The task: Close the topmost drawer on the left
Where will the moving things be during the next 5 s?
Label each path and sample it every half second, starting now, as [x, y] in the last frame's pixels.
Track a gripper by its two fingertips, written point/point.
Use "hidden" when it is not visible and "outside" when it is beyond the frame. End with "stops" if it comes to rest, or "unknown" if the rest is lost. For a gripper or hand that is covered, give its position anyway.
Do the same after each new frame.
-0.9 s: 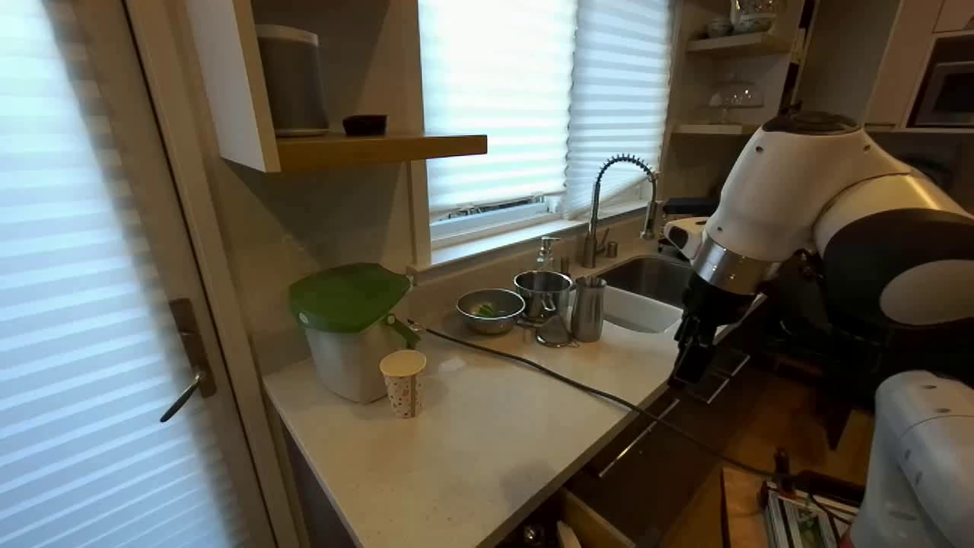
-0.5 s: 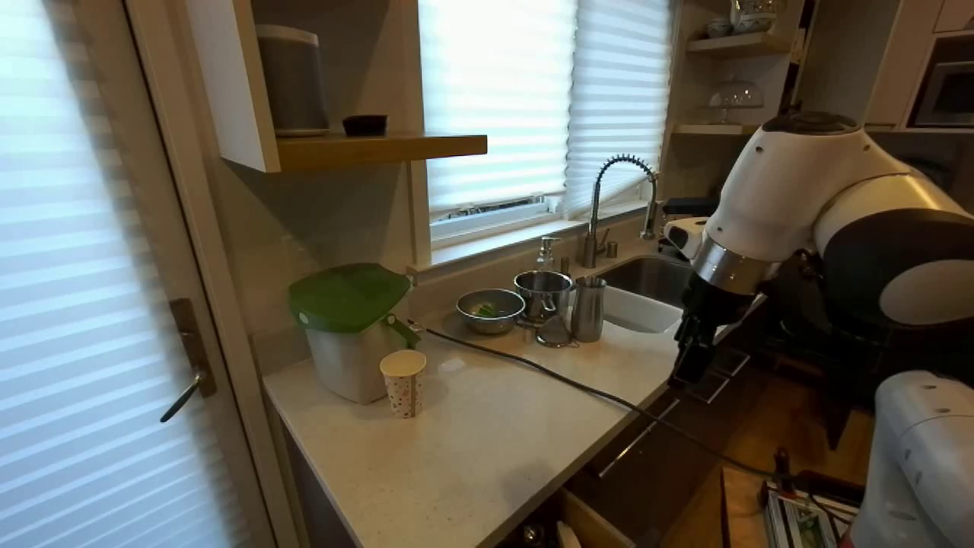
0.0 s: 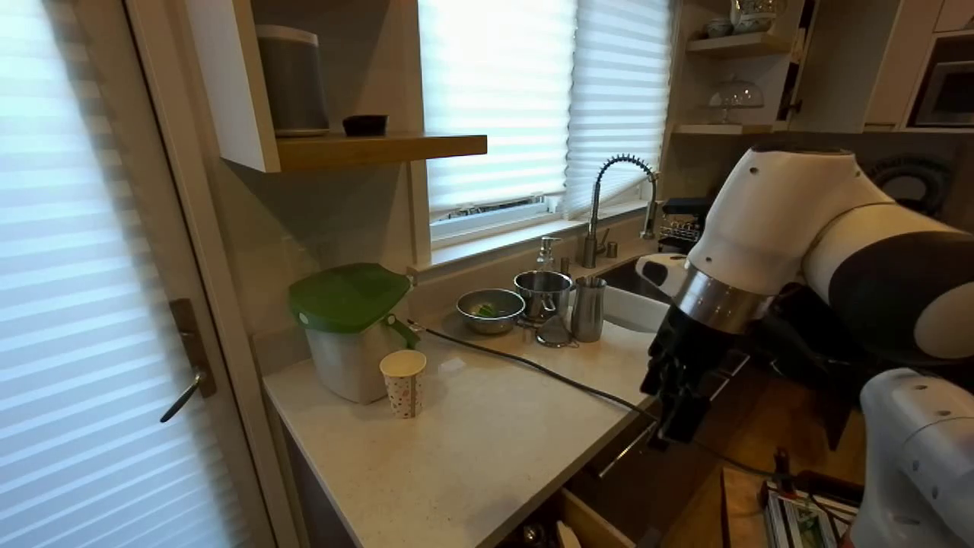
gripper: [644, 394]/[652, 444] [629, 512]/outside outside outside outside outside outside [574, 543]/outside [568, 527]/outside [563, 518]/outside [558, 488]/outside

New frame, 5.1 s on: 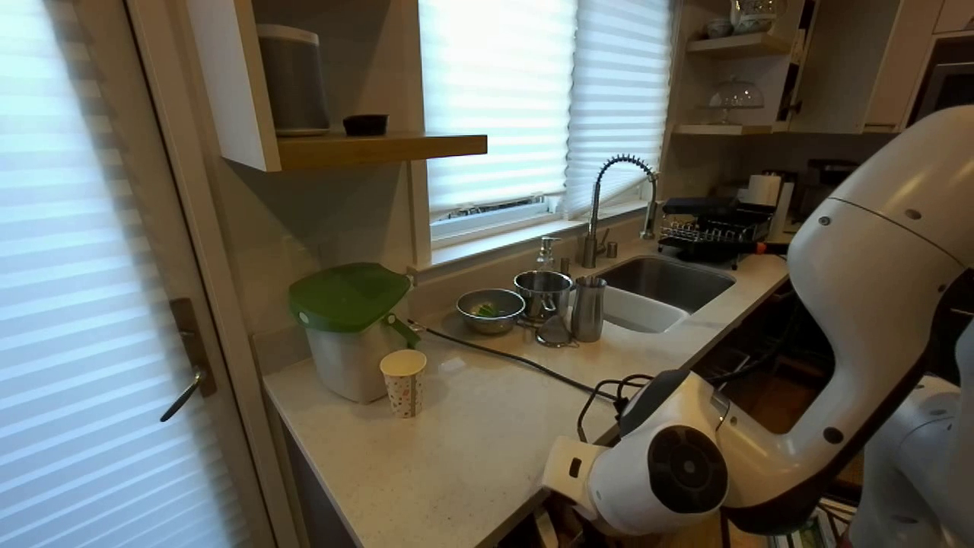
wooden drawer with dark front: [545, 534] [541, 533] [538, 532] [536, 531] [535, 531] [533, 530] [519, 525] [504, 519] stops
gripper: [557, 481]/[582, 540] [547, 462]/[568, 519] [539, 470]/[558, 529] [540, 489]/outside [543, 510]/outside [540, 502]/outside [532, 481]/[554, 539] [528, 465]/[544, 523] [528, 459]/[539, 518] [544, 457]/[539, 518] [563, 459]/[545, 517]

